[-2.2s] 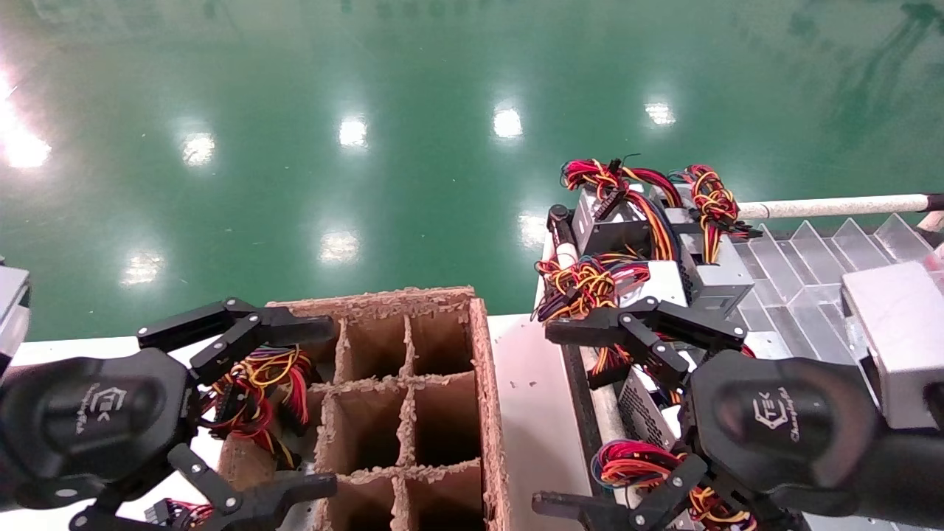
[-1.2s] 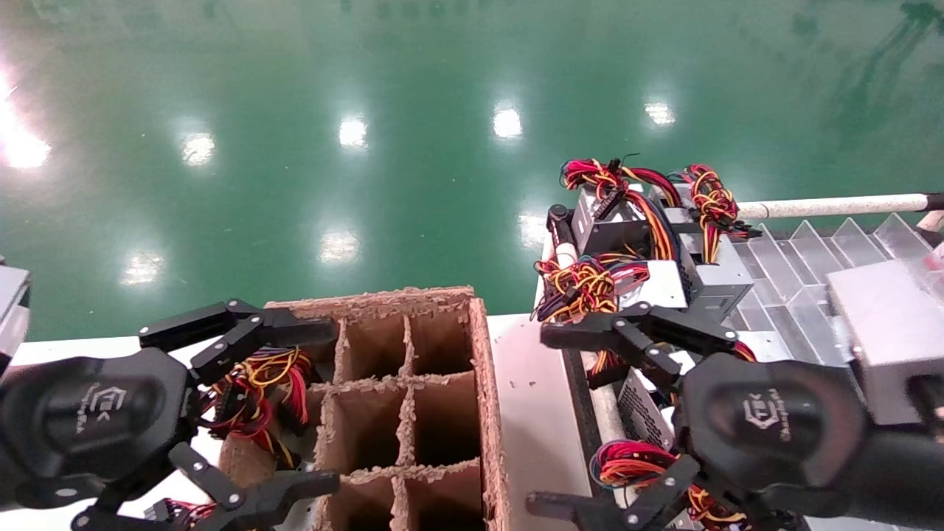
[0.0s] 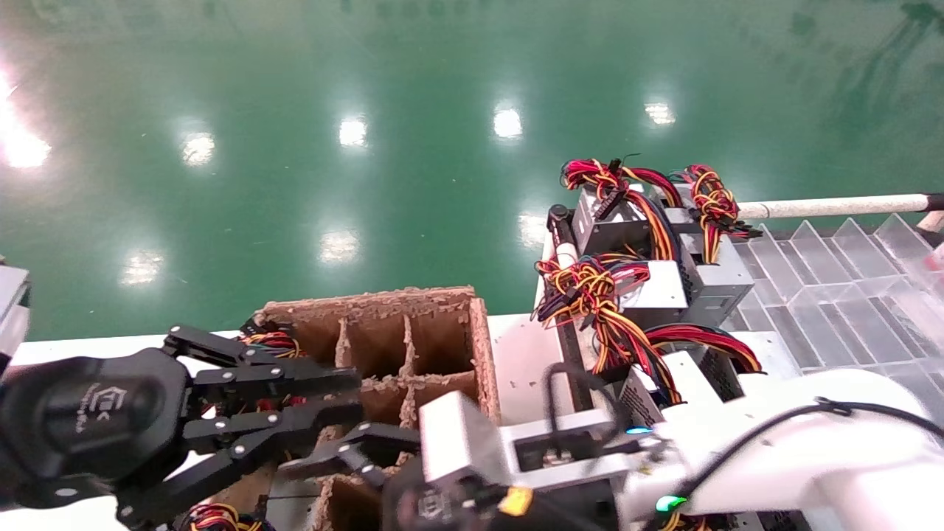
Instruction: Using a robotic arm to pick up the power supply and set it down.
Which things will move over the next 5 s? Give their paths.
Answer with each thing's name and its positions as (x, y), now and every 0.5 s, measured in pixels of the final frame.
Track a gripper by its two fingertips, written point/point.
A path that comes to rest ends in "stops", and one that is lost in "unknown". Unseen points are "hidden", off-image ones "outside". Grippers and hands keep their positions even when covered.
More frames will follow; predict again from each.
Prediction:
grey power supply with coloured cables: (276, 527) (276, 527) (276, 527) (276, 527) (276, 527) (276, 527) (276, 527) (275, 525) (272, 513) (268, 499) (422, 465)
robot's right gripper: outside/(284, 524) outside outside/(184, 530) outside outside outside outside outside outside outside (355, 494)/(352, 448)

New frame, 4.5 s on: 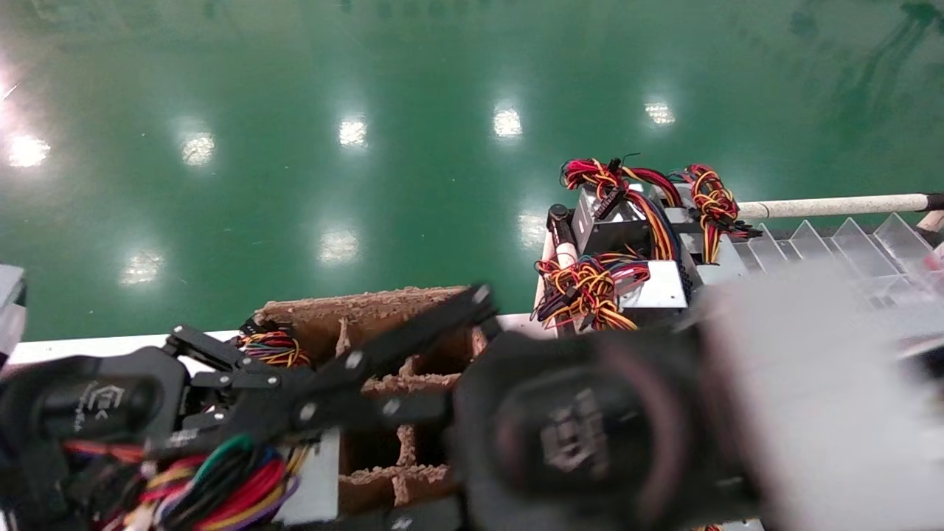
grey power supply with coloured cables: (268, 499) (422, 465) (575, 431) (734, 268) (828, 261) (870, 304) (802, 286) (772, 274) (771, 267) (776, 265) (773, 254)
robot's right gripper: outside (355, 494)/(352, 448) (566, 320)/(564, 288) (783, 129)/(790, 101) outside (940, 178)/outside (845, 196)/(853, 182) (779, 176)/(786, 163) (778, 178)/(784, 166) (818, 170)/(825, 158) (759, 163)/(766, 152)

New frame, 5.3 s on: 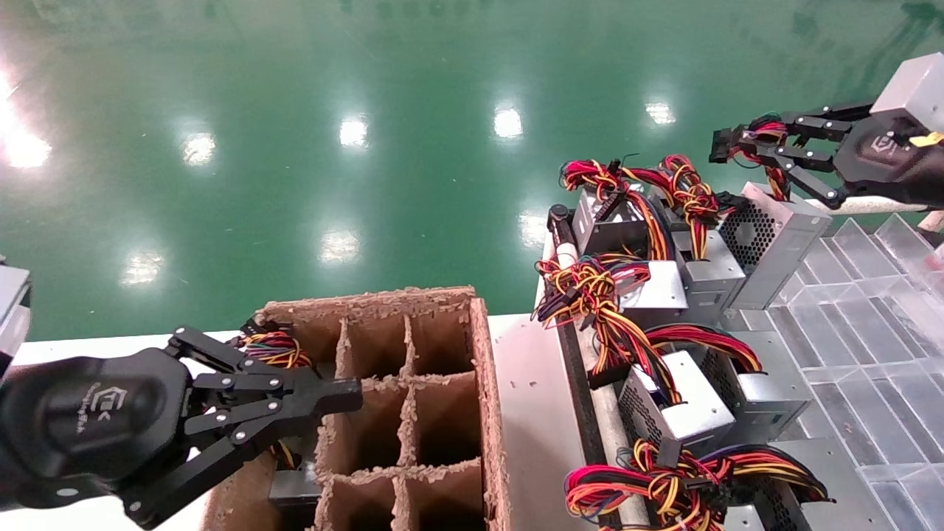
grey power supply with coloured cables: (769, 246) (764, 240) (755, 228) (739, 222) (730, 222) (727, 225) stops
robot's left gripper: (362, 401)/(362, 394) (362, 401)/(362, 394) (362, 401)/(362, 394) (362, 401)/(362, 394) (362, 401)/(362, 394) (362, 401)/(362, 394) (362, 401)/(362, 394) (362, 401)/(362, 394) (362, 401)/(362, 394) (361, 410)/(361, 386) (354, 440)/(354, 361)
robot's right gripper: (741, 155)/(747, 144) (747, 134)/(754, 123) (779, 129)/(787, 118) (732, 126)/(740, 116) (704, 137)/(712, 128) (695, 151)/(703, 142) (685, 130)/(698, 111) (650, 105)/(678, 59) (607, 166)/(641, 100) (574, 249)/(602, 170) (554, 371)/(569, 270)

